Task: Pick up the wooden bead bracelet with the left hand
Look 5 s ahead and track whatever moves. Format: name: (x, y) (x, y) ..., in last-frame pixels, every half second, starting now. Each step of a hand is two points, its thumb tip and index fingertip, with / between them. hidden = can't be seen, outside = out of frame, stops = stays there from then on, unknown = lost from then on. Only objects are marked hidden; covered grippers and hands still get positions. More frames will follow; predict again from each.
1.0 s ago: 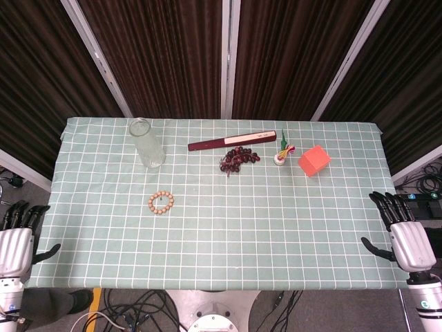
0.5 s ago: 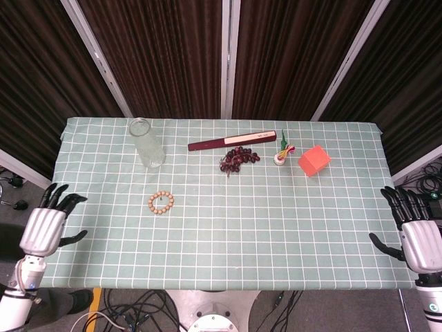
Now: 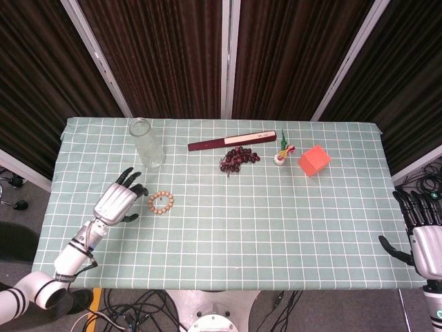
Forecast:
wooden bead bracelet: (161, 203) (161, 203) (161, 203) (162, 203) (164, 206) (164, 211) (156, 203) (156, 200) stops
left robot hand: (138, 215)/(147, 194) (154, 219)/(164, 203) (155, 214)/(160, 205) (158, 213)/(161, 207) (159, 213)/(159, 208) (157, 204)/(158, 202) (155, 200)/(158, 205) (154, 198)/(160, 204) (151, 193)/(154, 207) (151, 192)/(156, 206) (151, 193)/(158, 205)

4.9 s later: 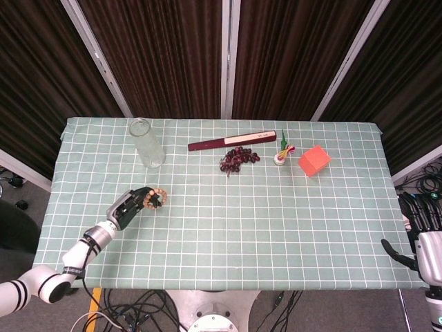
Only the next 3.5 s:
left robot hand: (151, 192)/(159, 205) (152, 195)/(156, 205) (151, 196)/(154, 205) (149, 197)/(153, 205) (148, 193)/(154, 207) (149, 190)/(157, 207) (150, 192)/(157, 204) (153, 201)/(157, 194)

